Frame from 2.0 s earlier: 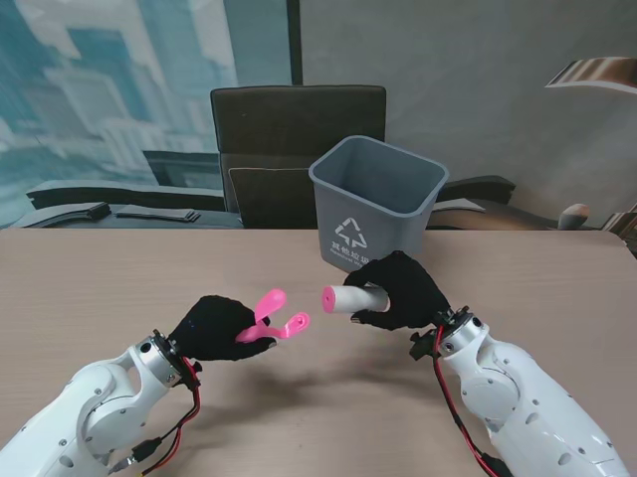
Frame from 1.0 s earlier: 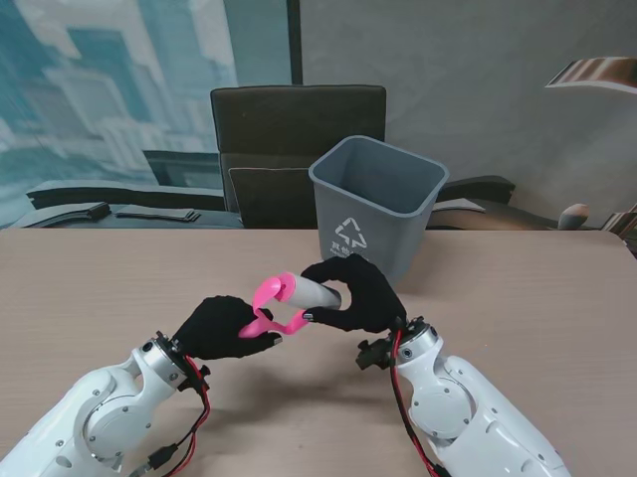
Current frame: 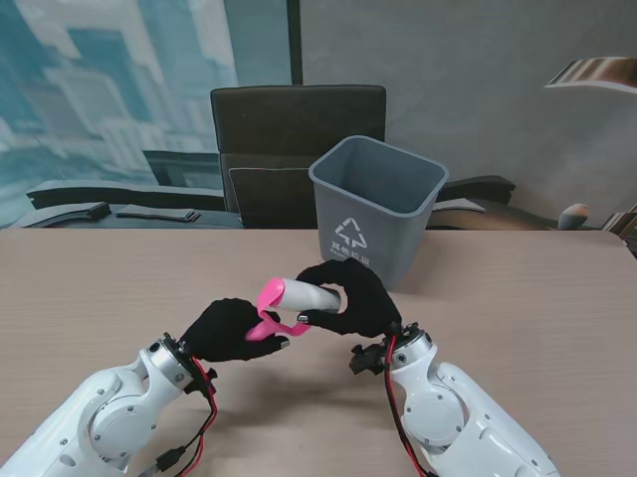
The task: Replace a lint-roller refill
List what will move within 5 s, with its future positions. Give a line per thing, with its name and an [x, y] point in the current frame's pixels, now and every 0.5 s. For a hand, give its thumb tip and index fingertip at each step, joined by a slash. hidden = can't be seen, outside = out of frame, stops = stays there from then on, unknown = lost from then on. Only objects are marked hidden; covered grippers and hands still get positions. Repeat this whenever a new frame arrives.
white lint-roller refill: [306, 297] [308, 294] [305, 297] [297, 299] [293, 300] [289, 301] [288, 301] [285, 304] [285, 308] [285, 312] [288, 307]
left hand: [288, 344]/[279, 318] [289, 342]/[279, 317] [289, 342]/[280, 317] [292, 353]/[281, 325] [292, 358]/[282, 328] [292, 358]/[281, 329] [291, 358]/[280, 330] [289, 356]/[278, 329] [287, 352]/[276, 325] [283, 341]/[272, 312] [279, 328]/[270, 296]
right hand: [298, 318]/[296, 279] [299, 315]/[298, 276] [297, 318]/[296, 278] [289, 319]/[288, 280] [283, 319]/[283, 280] [280, 320]/[279, 281] [279, 321]/[279, 282] [278, 324]/[277, 285] [278, 328]/[276, 289] [282, 332]/[280, 293] [283, 326]/[284, 288]

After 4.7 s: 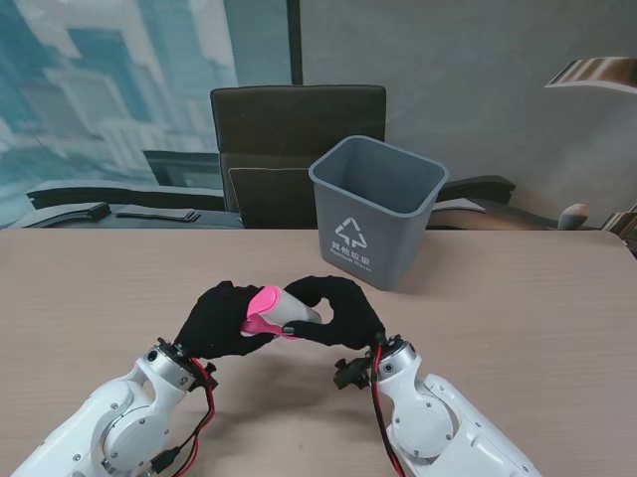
pink lint-roller handle: [256, 318] [258, 313] [260, 308] [262, 312] [265, 317] [273, 335] [276, 350] [272, 360] [258, 355] [228, 348] [191, 351]
white lint-roller refill: [288, 310] [289, 305] [290, 300] [295, 299] [302, 305] [312, 328] [313, 348] [304, 362] [289, 361] [259, 354] [224, 356]
left hand: [280, 334]/[270, 302] [278, 324]/[270, 292] [276, 314]/[271, 281] [286, 325]/[275, 299] [291, 341]/[280, 310] [294, 364]/[285, 332] [292, 381]/[283, 350] [284, 388]/[273, 358] [268, 382]/[259, 348] [236, 372]/[229, 337] [198, 376]/[191, 341]
right hand: [283, 329]/[283, 291] [284, 323]/[285, 286] [285, 318]/[288, 281] [288, 316]/[292, 278] [303, 309]/[303, 279] [327, 296]/[323, 280] [338, 290]/[333, 284] [333, 295]/[330, 292] stops

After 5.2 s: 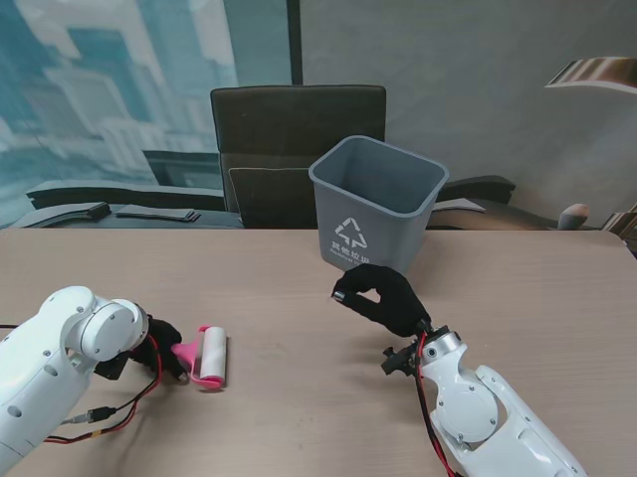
pink lint-roller handle: [180, 352] [231, 367] [211, 363] [191, 359] [177, 358] [187, 362] [228, 368] [224, 364] [179, 361] [161, 361] [212, 369]
white lint-roller refill: [213, 357] [266, 372] [243, 368] [220, 364] [205, 363] [216, 370] [257, 376] [253, 373] [206, 370] [188, 369] [239, 378]
left hand: [186, 379]/[180, 343] [235, 397]/[230, 357] [214, 391]/[210, 352] [193, 386]/[190, 347] [179, 383]/[176, 344] [190, 388]/[187, 348] [231, 392]/[229, 353] [227, 387]/[225, 348] [178, 381]/[180, 344] [159, 381]/[162, 344] [212, 393]/[212, 353]

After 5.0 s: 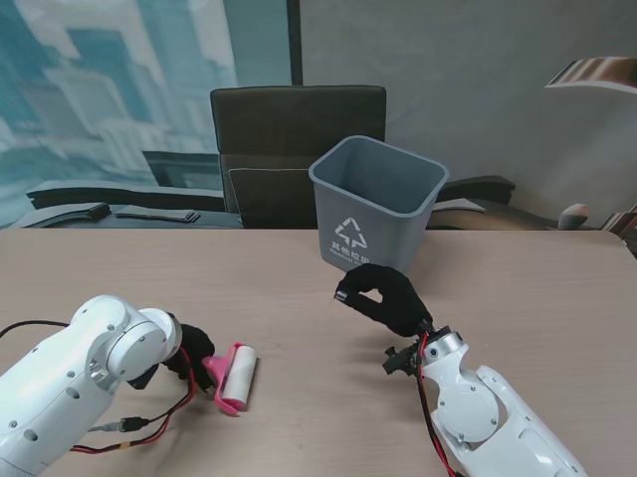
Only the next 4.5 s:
pink lint-roller handle: [212, 369] [220, 366] [222, 363] [222, 344] [219, 318] [213, 318] [212, 332] stops
white lint-roller refill: [239, 378] [248, 375] [251, 370] [251, 349] [247, 320] [241, 318] stops
left hand: [212, 393]/[212, 353] [223, 391]/[221, 351] [227, 388]/[222, 350] [230, 369]/[221, 333] [228, 342]/[217, 309] [219, 344]/[212, 308] [219, 343]/[216, 302] [244, 315]/[238, 268] [267, 304]/[260, 257] [287, 317]/[284, 277]
right hand: [335, 294]/[334, 296] [337, 293]/[336, 296] [337, 294]/[336, 296] [336, 295]/[335, 297] [336, 295]/[334, 297] [334, 296]/[333, 297] [335, 295]/[333, 296] [336, 292]/[333, 290] [338, 295]/[333, 284] [342, 307]/[335, 278]

